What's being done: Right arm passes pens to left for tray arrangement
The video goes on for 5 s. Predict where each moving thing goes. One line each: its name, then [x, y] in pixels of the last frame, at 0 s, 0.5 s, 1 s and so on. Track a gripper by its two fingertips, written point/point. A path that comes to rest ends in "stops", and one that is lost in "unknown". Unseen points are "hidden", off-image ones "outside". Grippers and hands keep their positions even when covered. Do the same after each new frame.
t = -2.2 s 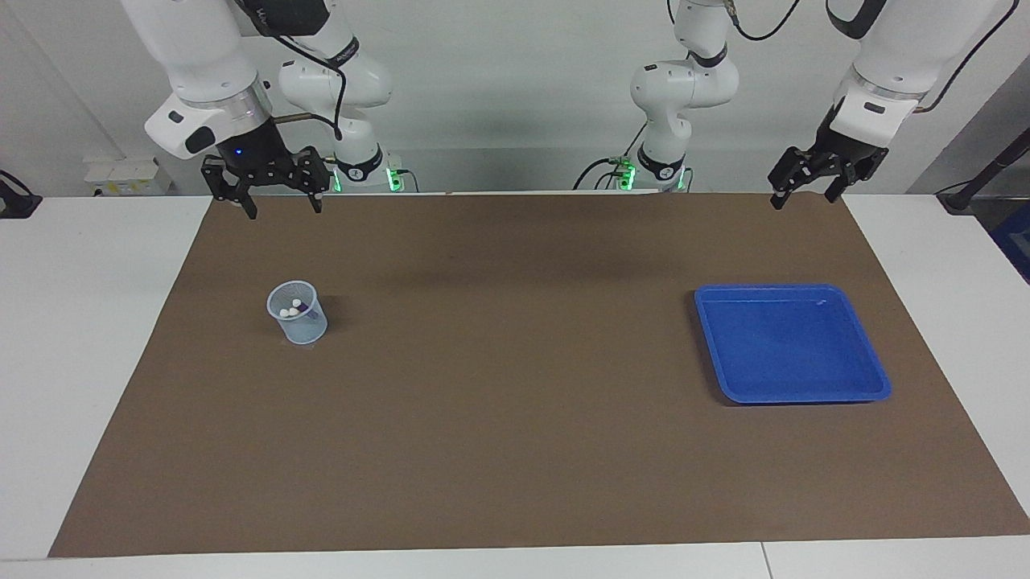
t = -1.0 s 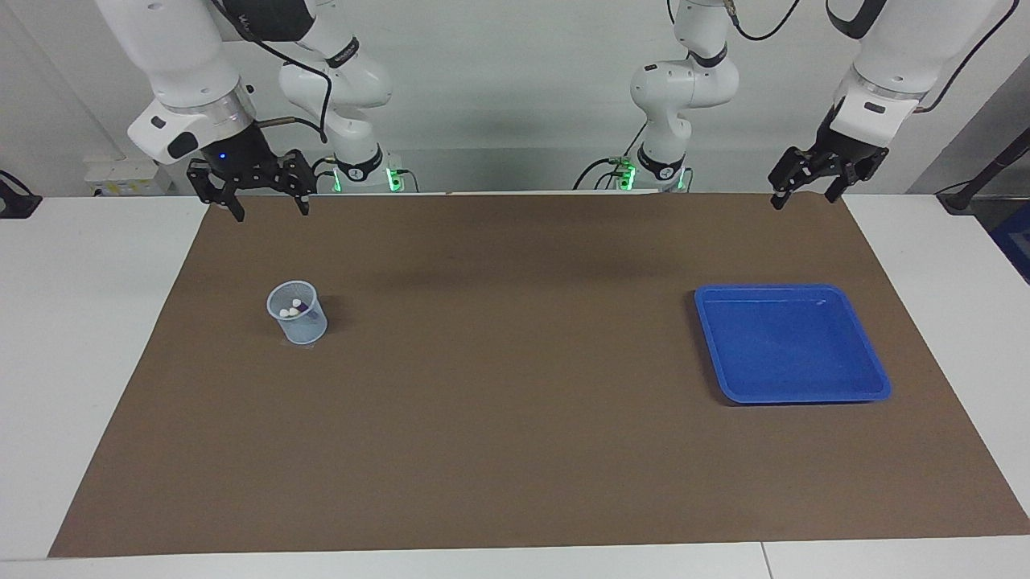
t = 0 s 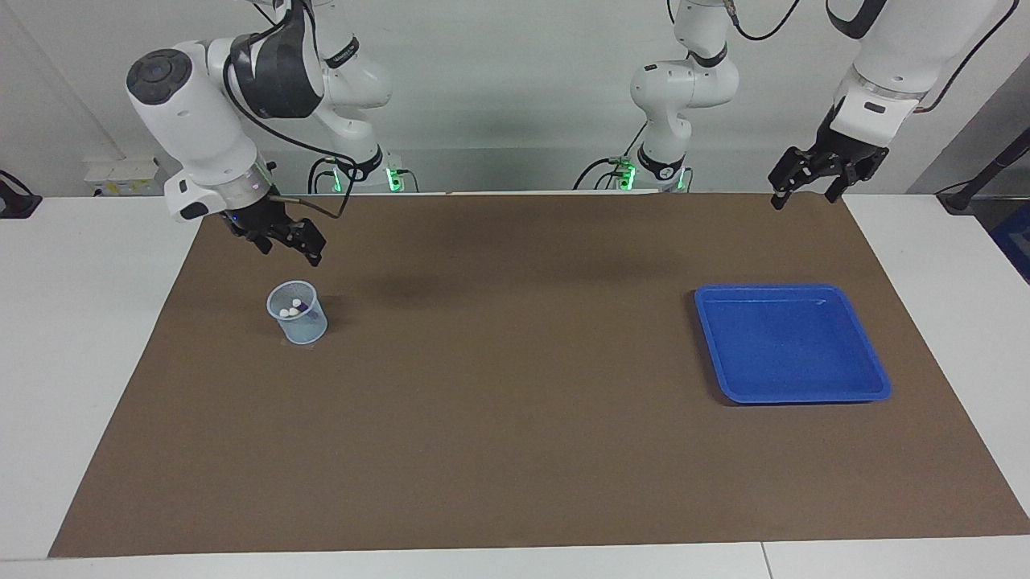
purple pen: [306, 320] [306, 320] [306, 320] [306, 320] [306, 320] [306, 320] [302, 300] [319, 272] [388, 262] [476, 262] [543, 249]
robot's left gripper: [779, 205]/[830, 198] [776, 206]/[825, 199] [751, 206]/[800, 201] [714, 211]/[752, 204] [688, 213]/[706, 199] [668, 229]/[666, 208] [624, 235]/[619, 216] [623, 238]/[607, 216] [638, 244]/[614, 221] [622, 238]/[602, 213] [605, 225]/[589, 202]
robot's right gripper: [270, 252]/[315, 264] [279, 287]/[318, 304] [290, 291]/[321, 308] [285, 293]/[310, 308] [292, 297]/[307, 305] [296, 299]/[303, 303] [288, 282]/[295, 286] [293, 252]/[302, 255] [370, 248]/[378, 250] [467, 248]/[475, 250] [531, 228]/[539, 229]

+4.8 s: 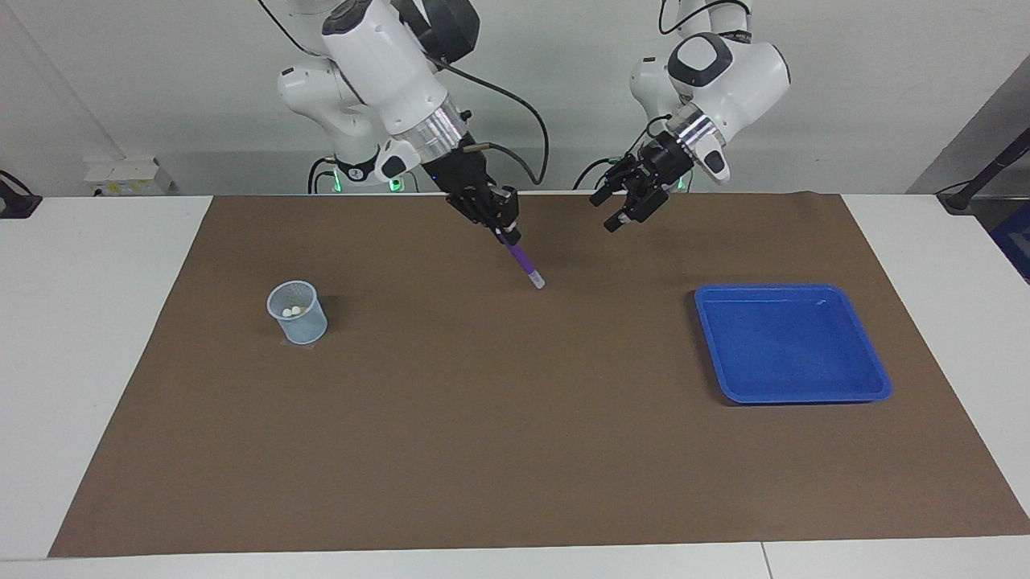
purple pen: [523, 262] [567, 234] [587, 222] [587, 222] [586, 222] [584, 220] [574, 216] [582, 218] [640, 220] [699, 233] [726, 267]
robot's left gripper: [608, 228]/[593, 205] [606, 224]/[586, 202] [598, 224]/[575, 204] [590, 225]/[569, 208] [586, 225]/[578, 219] [583, 224]/[579, 221] [572, 220]/[568, 216] [575, 222]/[576, 220] [631, 220]/[637, 219] [689, 228]/[696, 228] [718, 257]/[725, 257]
robot's right gripper: [508, 240]/[516, 241] [550, 214]/[558, 214] [573, 203]/[581, 203] [573, 203]/[581, 203] [571, 203]/[579, 203] [570, 203]/[577, 202] [554, 201]/[587, 199] [509, 219]/[553, 215] [404, 252]/[453, 242] [323, 283]/[372, 263] [283, 302]/[327, 282]

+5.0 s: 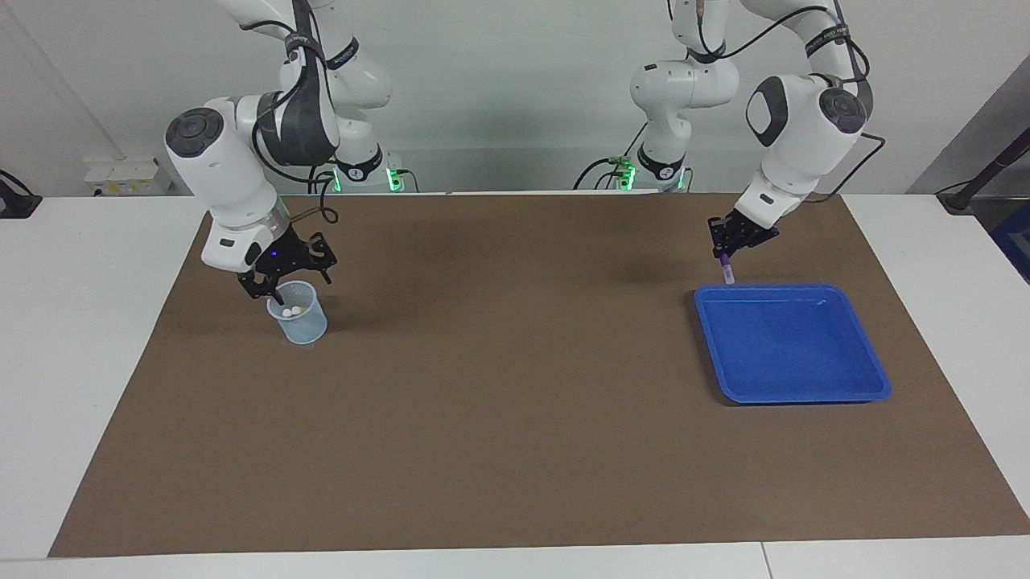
purple pen: [726, 265] [738, 296] [742, 327] [741, 338] stops
robot's left gripper: [717, 255]/[725, 255] [730, 291]/[737, 291] [734, 322]/[741, 322] [734, 338]/[741, 338] [733, 341]/[742, 341] [724, 340]/[754, 338] [730, 329]/[761, 327] [733, 310]/[771, 307] [725, 280]/[761, 275] [705, 259]/[738, 250] [698, 244]/[722, 228]
robot's right gripper: [283, 301]/[327, 282] [279, 314]/[315, 300] [280, 316]/[313, 302] [283, 318]/[308, 308] [286, 316]/[303, 309] [276, 311]/[301, 302] [283, 302]/[284, 302] [272, 315]/[298, 305] [277, 320]/[303, 312] [309, 322]/[335, 314] [305, 328]/[330, 320]

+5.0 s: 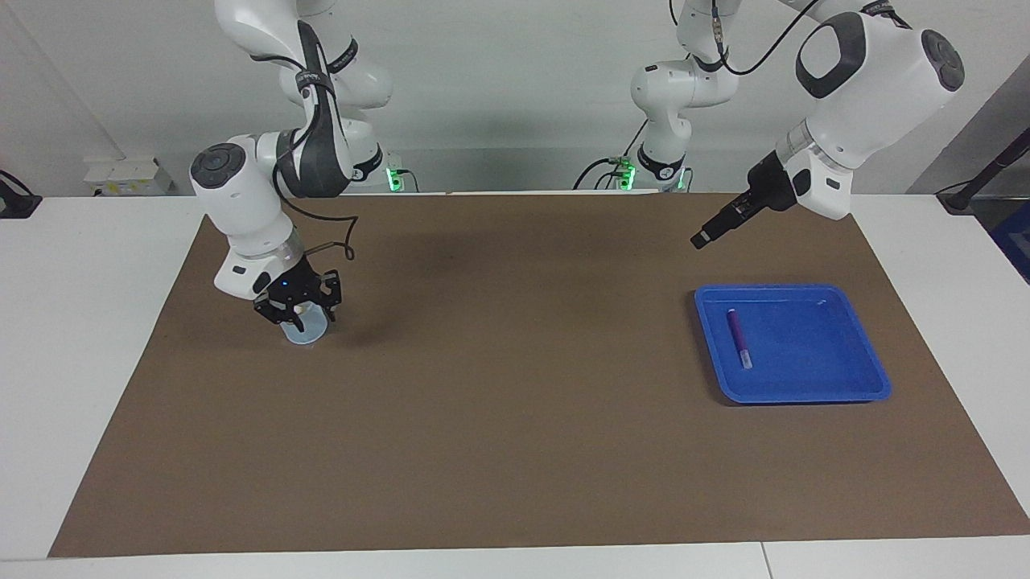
yellow pen: [298, 323] [298, 323] [298, 323] [298, 323] [298, 323] [298, 323] [298, 322] [283, 287] [345, 281] [440, 280] [522, 272]
robot's left gripper: [698, 244]/[721, 227] [694, 244]/[713, 225] [686, 244]/[703, 223] [685, 246]/[702, 225] [686, 246]/[703, 226] [684, 246]/[701, 222] [685, 245]/[701, 222] [685, 245]/[700, 221] [683, 248]/[685, 217] [665, 269]/[647, 230] [632, 271]/[608, 233]
robot's right gripper: [304, 329]/[331, 319] [296, 332]/[326, 321] [297, 324]/[321, 315] [295, 318]/[320, 309] [294, 316]/[314, 310] [293, 316]/[308, 310] [294, 314]/[303, 311] [267, 285]/[278, 282] [330, 279]/[340, 276] [417, 279]/[426, 277] [498, 268]/[506, 267]

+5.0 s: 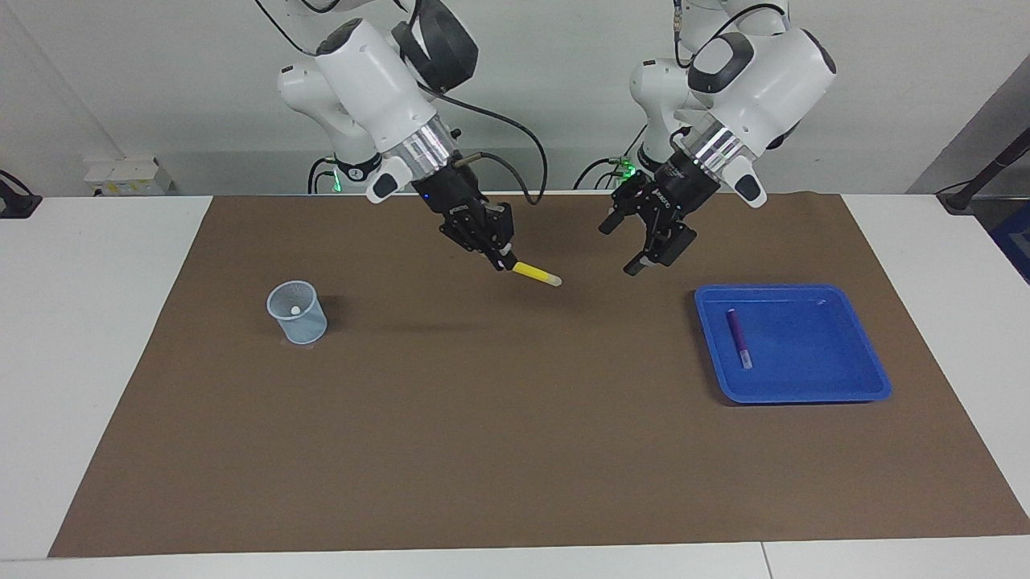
yellow pen: [530, 272] [566, 259] [566, 259] [566, 259] [566, 260] [566, 259] [565, 256] [563, 253] [617, 246] [699, 244] [757, 253]
robot's left gripper: [629, 272]/[605, 234] [591, 266]/[567, 231] [576, 263]/[550, 233] [579, 269]/[551, 239] [576, 274]/[552, 248] [568, 269]/[562, 262] [567, 268]/[561, 262] [561, 264]/[558, 258] [613, 257]/[616, 252] [696, 250]/[704, 249] [748, 254]/[757, 254]
robot's right gripper: [504, 267]/[512, 266] [541, 255]/[549, 254] [540, 255]/[548, 254] [540, 256]/[547, 255] [539, 256]/[547, 255] [538, 257]/[546, 255] [537, 257]/[545, 255] [497, 263]/[536, 256] [401, 278]/[451, 266] [312, 304]/[356, 285] [300, 315]/[333, 299]

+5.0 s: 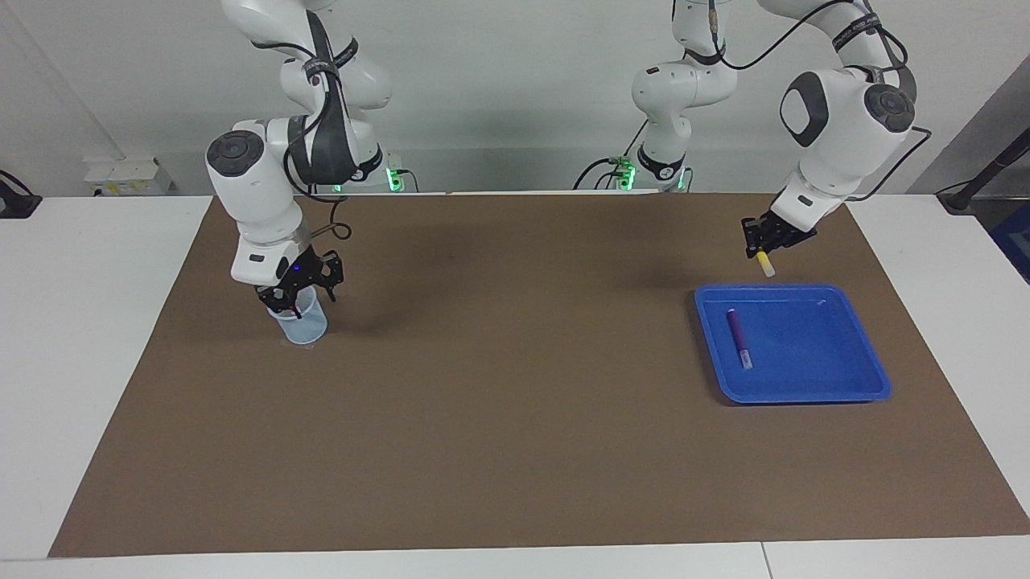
yellow pen: [761, 254] [780, 288] [779, 314] [778, 321] [777, 328] stops
green pen: [301, 323] [301, 323] [301, 323] [301, 323] [301, 323] [301, 323] [280, 299] [330, 279] [426, 270] [511, 263] [565, 249]
robot's left gripper: [751, 255]/[760, 255] [771, 288]/[779, 287] [770, 315]/[778, 315] [767, 336]/[775, 336] [765, 339]/[784, 338] [760, 339]/[789, 337] [765, 330]/[794, 328] [771, 299]/[801, 291] [738, 291]/[744, 264] [716, 291]/[697, 256] [660, 284]/[633, 246]
robot's right gripper: [299, 315]/[331, 300] [291, 318]/[320, 303] [291, 319]/[314, 307] [286, 318]/[305, 309] [290, 318]/[300, 314] [291, 319]/[300, 315] [269, 300]/[279, 296] [311, 278]/[322, 275] [399, 270]/[407, 269] [480, 262]/[487, 262] [535, 243]/[540, 243]

